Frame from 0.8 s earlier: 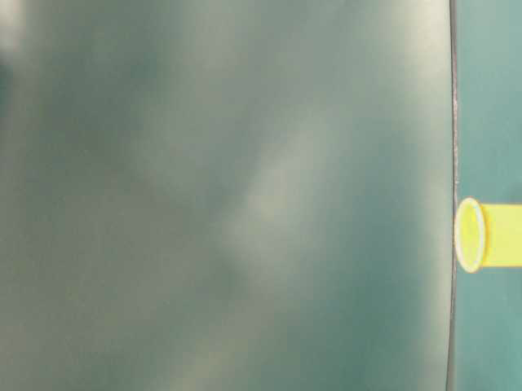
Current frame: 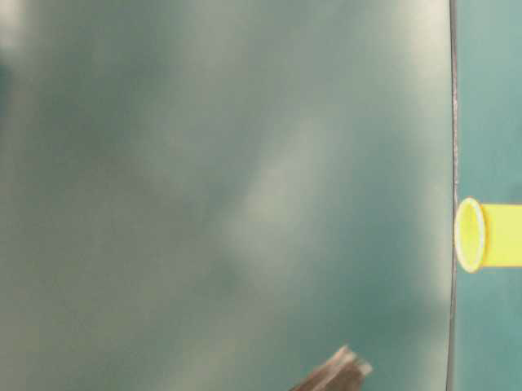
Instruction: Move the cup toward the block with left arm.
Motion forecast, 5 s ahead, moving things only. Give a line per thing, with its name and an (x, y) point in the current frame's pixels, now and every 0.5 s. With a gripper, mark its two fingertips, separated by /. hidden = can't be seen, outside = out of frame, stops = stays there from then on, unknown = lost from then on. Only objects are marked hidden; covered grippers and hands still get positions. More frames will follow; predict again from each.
yellow plastic cup: (505, 235) (505, 235) (505, 235) (505, 235) (477, 193) (470, 120) (482, 37) (488, 3) stops
robot's left gripper: (303, 345)/(306, 360) (387, 302)/(408, 296) (467, 259)/(502, 244) (484, 217)/outside (475, 190)/(504, 177) (465, 96)/(496, 71) (463, 4)/outside outside stops

